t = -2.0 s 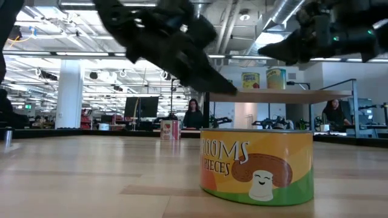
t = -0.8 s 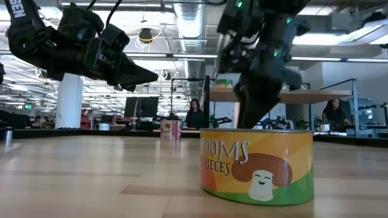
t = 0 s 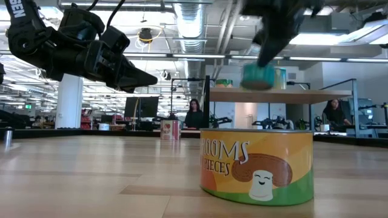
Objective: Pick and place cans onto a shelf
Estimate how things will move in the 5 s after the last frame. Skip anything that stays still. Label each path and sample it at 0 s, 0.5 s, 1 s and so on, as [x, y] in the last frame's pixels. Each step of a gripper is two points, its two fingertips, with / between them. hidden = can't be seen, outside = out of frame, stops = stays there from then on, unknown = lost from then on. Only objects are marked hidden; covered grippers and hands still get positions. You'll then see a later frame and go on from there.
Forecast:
short teal can: [258, 77] [309, 72] [307, 88] [306, 92] stops
robot's left gripper: [156, 81]/[156, 81] [157, 82]/[157, 82] [157, 82]/[157, 82] [157, 82]/[157, 82] [157, 83]/[157, 83] [157, 83]/[157, 83] [157, 84]/[157, 84] [160, 82]/[160, 82] [169, 94]/[169, 94] [165, 101]/[165, 101] [163, 97]/[164, 97]
robot's right gripper: [260, 68]/[260, 68] [301, 68]/[301, 68] [297, 85]/[297, 85] [295, 90]/[296, 89] [296, 87]/[299, 86] [284, 65]/[284, 66] [265, 49]/[265, 49] [273, 52]/[273, 52] [282, 49]/[281, 49] stops

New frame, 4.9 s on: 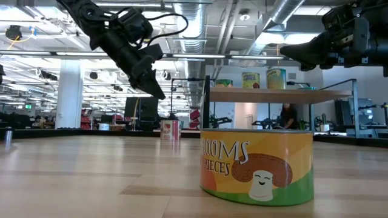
red and white can: [170, 130] [170, 130] [170, 130] [170, 130] [170, 130] [170, 130] [167, 130] [170, 106] [196, 65] [225, 63] [227, 82]
robot's left gripper: [163, 98]/[164, 98] [166, 94]/[167, 93] [172, 100]/[173, 100] [173, 106]/[174, 106] [170, 107]/[171, 108] [171, 113]/[170, 115] [169, 124]/[168, 126] [159, 106]/[159, 106] [195, 41]/[195, 41] [229, 59]/[229, 59] [229, 76]/[229, 76]

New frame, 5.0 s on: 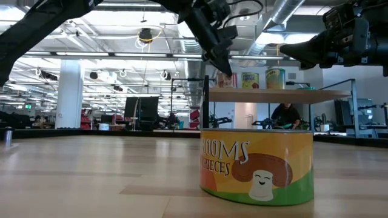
robot's left gripper: [229, 76]/[229, 76] [229, 75]/[230, 75] [235, 59]/[235, 58] [256, 51]/[256, 51] [229, 44]/[229, 44] [197, 39]/[197, 39] [186, 26]/[186, 26] [147, 17]/[147, 17] outside outside outside
robot's right gripper: [281, 48]/[281, 48] [281, 48]/[281, 48] [281, 48]/[281, 48] [281, 48]/[281, 49] [282, 47]/[281, 47] [281, 47]/[281, 48] [290, 46]/[289, 47] [296, 41]/[296, 41] [300, 38]/[300, 38] stops

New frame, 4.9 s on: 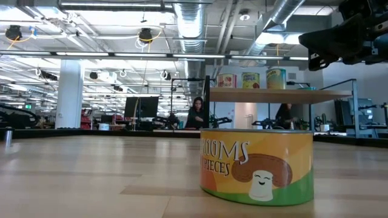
mixed fruit can: hidden hidden [193, 79] [216, 90] [236, 110] [241, 121] [242, 123] [242, 123] [246, 116] [250, 110] [253, 67]
robot's left gripper: outside outside [118, 47]/[118, 47] [228, 72]/[228, 72] [240, 89]/[240, 89] [246, 101]/[246, 100] [237, 77]/[237, 76] [201, 41]/[201, 40] [176, 56]/[176, 56] [171, 65]/[171, 65] [172, 65]/[172, 65]
robot's right gripper: [302, 38]/[301, 38] [302, 38]/[301, 38] [302, 37]/[301, 38] [299, 38]/[299, 38] [275, 34]/[275, 34] [279, 35]/[279, 35] [277, 38]/[277, 38] [258, 64]/[257, 65] [252, 94]/[246, 93] [248, 109]/[247, 109] [250, 40]/[250, 40]

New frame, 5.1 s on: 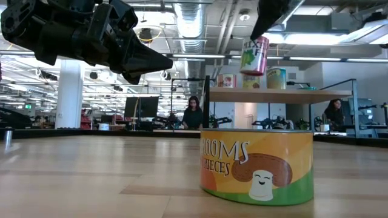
mixed fruit can: [254, 56] [261, 73] [256, 73] [255, 76] stops
robot's right gripper: [252, 41]/[252, 41] [256, 61]/[256, 61] [253, 60]/[253, 60] [250, 66]/[250, 66] [251, 69]/[251, 69] [249, 59]/[250, 59] [259, 45]/[259, 45] [313, 27]/[313, 27] outside outside outside

